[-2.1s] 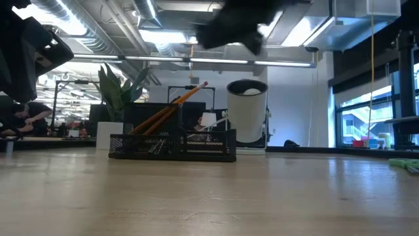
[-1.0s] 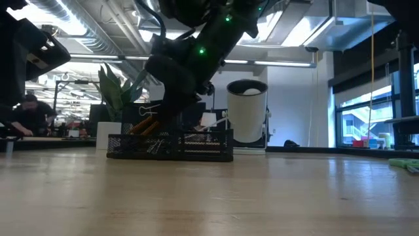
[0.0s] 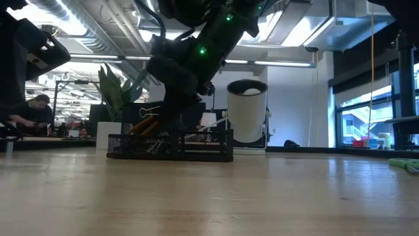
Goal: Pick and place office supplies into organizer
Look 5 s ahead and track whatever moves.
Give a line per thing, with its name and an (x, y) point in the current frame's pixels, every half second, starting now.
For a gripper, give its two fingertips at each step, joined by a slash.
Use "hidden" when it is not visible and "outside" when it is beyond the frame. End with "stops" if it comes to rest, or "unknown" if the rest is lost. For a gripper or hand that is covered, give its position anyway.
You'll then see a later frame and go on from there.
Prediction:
black mesh desk organizer: (170, 140) (170, 140) (170, 140) (170, 140) (171, 140) (178, 140) (184, 141) stops
black binder clip: (155, 113) (155, 113) (155, 115) (155, 115) (157, 119) (167, 135) (175, 148) stops
robot's left gripper: (9, 103)/outside (9, 103)/outside (8, 103)/outside (8, 102)/outside (14, 101)/outside (86, 112)/(80, 111) (75, 115)/(67, 114) (75, 114)/(66, 113) (81, 109)/(73, 108) (163, 53)/(157, 46) (319, 39)/(324, 44)
robot's right gripper: (164, 126)/(165, 126) (165, 132)/(166, 132) (166, 133)/(167, 133) (167, 137)/(168, 137) (165, 137)/(168, 135) (169, 127)/(170, 127) (232, 54)/(232, 56) outside/(417, 16) outside outside outside

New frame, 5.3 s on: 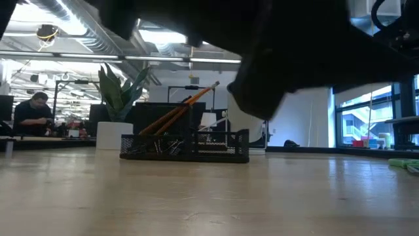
robot's left gripper: (401, 60)/(413, 68) outside outside outside outside outside outside outside outside outside (369, 151)/(371, 153)

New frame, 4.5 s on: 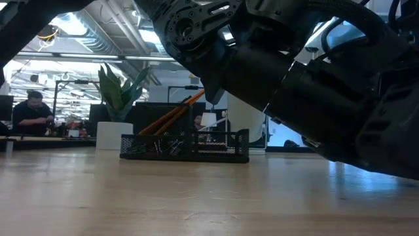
blue sticky note pad: hidden (416, 141) (328, 98) (265, 87) (227, 105) (208, 135) (205, 139) (206, 139) (213, 142) stops
robot's left gripper: outside (369, 151)/(371, 153) (256, 62)/(256, 62) (173, 38)/(172, 36) (148, 36)/(148, 35) (73, 11)/(71, 11) (47, 3)/(45, 2) stops
robot's right gripper: outside outside (342, 73)/(342, 74) (272, 80)/(272, 80) (223, 95)/(223, 96) (205, 124)/(206, 124) (200, 128)/(204, 131) (201, 127)/(208, 131) (214, 131)/(221, 134) stops

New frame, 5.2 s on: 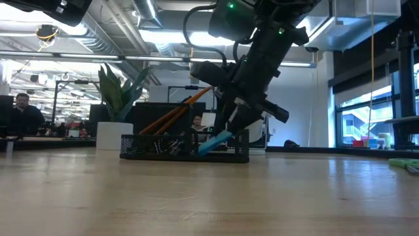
blue sticky note pad: (215, 143) (217, 154) stops
robot's left gripper: (48, 3)/(46, 2) (48, 3)/(46, 2) (45, 15)/(43, 14) (46, 20)/(43, 19) (73, 30)/(72, 29) (124, 52)/(123, 52) (151, 61)/(150, 59) (152, 63)/(151, 61) (150, 63)/(149, 60) stops
robot's right gripper: (213, 131)/(222, 135) (212, 124)/(229, 130) (248, 94)/(263, 95) (320, 39)/(320, 43) (392, 45)/(379, 49) outside/(414, 92) outside/(414, 119) outside/(404, 129) outside/(391, 154) outside/(400, 152) outside/(414, 156)

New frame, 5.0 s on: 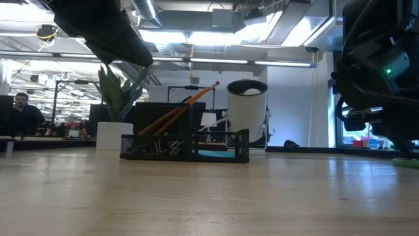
green-handled scissors: (412, 164) (416, 165) (409, 166) (397, 168) (375, 171) (337, 174) (309, 174) (261, 176) (195, 179) stops
robot's left gripper: (149, 63)/(148, 61) (149, 63)/(148, 61) (149, 63)/(148, 60) (151, 61)/(150, 59) (165, 93)/(164, 92) (176, 73)/(175, 70) (228, 91)/(227, 88) (255, 139)/(256, 138) (222, 178)/(222, 178) (160, 216)/(157, 218) (128, 150)/(123, 151)
robot's right gripper: outside/(414, 156) outside/(416, 164) outside outside outside/(411, 175) (368, 188)/(357, 181) (355, 190)/(345, 184) (271, 189)/(266, 184) (268, 190)/(263, 184) (272, 192)/(267, 186) (272, 191)/(266, 186)

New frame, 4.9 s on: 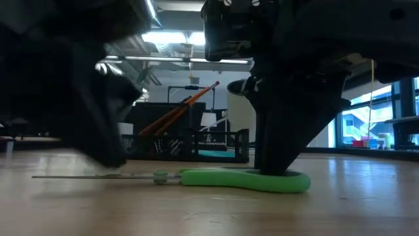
green-handled scissors: (192, 179) (192, 180) (192, 180) (193, 181) (193, 182) (194, 183) (195, 182) (197, 182) (195, 184) (207, 144) (198, 65)
robot's left gripper: (117, 174)/(112, 174) (129, 162)/(126, 164) (125, 188)/(122, 190) (123, 192)/(120, 194) (120, 176)/(116, 178) (131, 146)/(127, 147) (129, 182)/(126, 184) (126, 187)/(122, 189) (127, 188)/(124, 190) (118, 79)/(115, 78) (58, 63)/(55, 62)
robot's right gripper: (272, 192)/(267, 186) (272, 192)/(267, 186) (272, 192)/(266, 186) (270, 187)/(257, 175) (275, 187)/(255, 172) (274, 186)/(254, 171) (270, 184)/(251, 169) (268, 184)/(250, 170) (285, 219)/(274, 209) (278, 168)/(268, 161) (241, 54)/(236, 50)

